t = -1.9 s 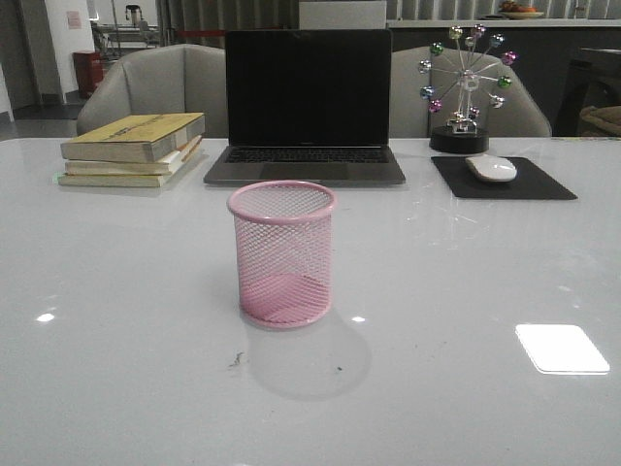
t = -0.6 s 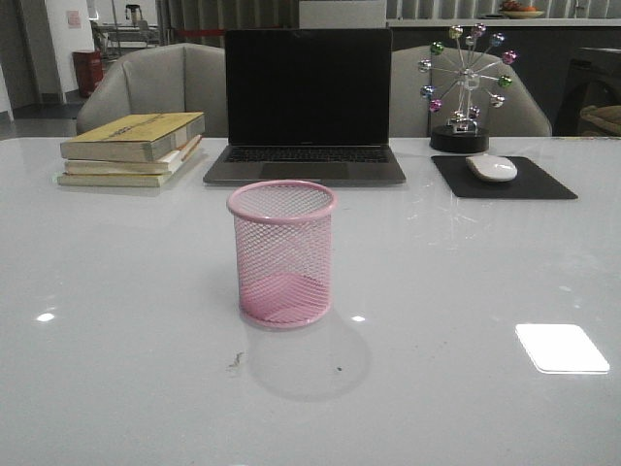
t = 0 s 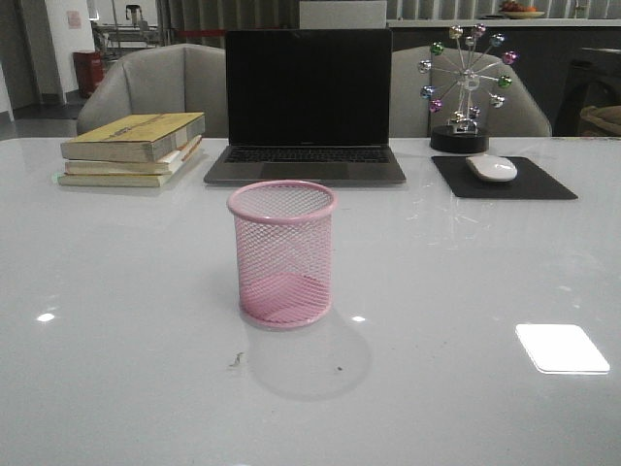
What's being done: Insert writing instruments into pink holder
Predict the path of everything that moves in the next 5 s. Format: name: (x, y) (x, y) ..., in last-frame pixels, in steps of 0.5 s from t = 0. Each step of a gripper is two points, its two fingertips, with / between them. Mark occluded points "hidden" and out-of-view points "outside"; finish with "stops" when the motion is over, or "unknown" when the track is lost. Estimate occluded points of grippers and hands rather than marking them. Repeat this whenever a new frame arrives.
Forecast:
green highlighter pen: hidden hidden hidden hidden hidden hidden hidden (588, 107) (369, 13) (285, 130) (279, 188)
robot's right gripper: outside outside outside outside outside outside outside (569, 85)/(603, 84) outside (254, 85)/(285, 80) (252, 133)/(304, 122)

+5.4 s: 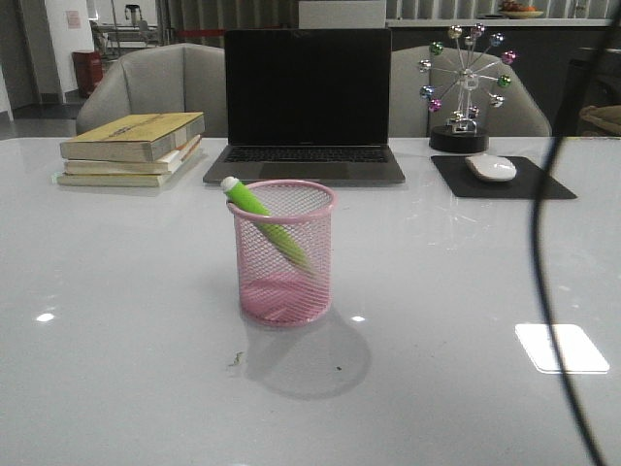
pink highlighter pen: hidden hidden hidden hidden hidden hidden hidden hidden hidden (256, 22) (296, 107)
robot's left gripper: outside outside outside outside outside outside outside outside outside outside (307, 80)/(329, 79)

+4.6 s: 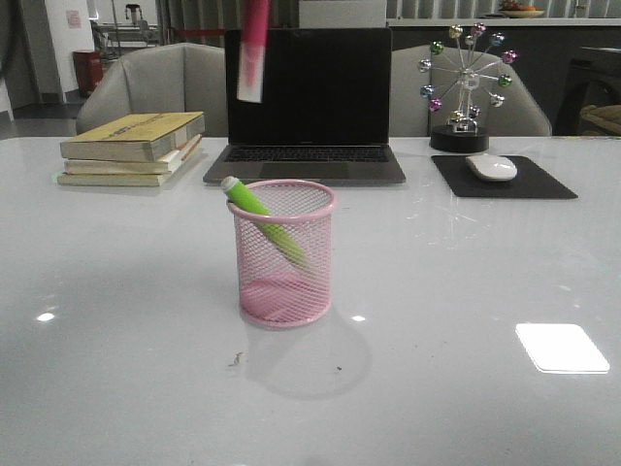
pink highlighter pen: (256, 22) (307, 131) (300, 201) (297, 230) stops
robot's left gripper: outside (309, 106)/(331, 106) (298, 128)/(345, 129) (287, 54)/(338, 54) outside outside outside outside outside outside outside

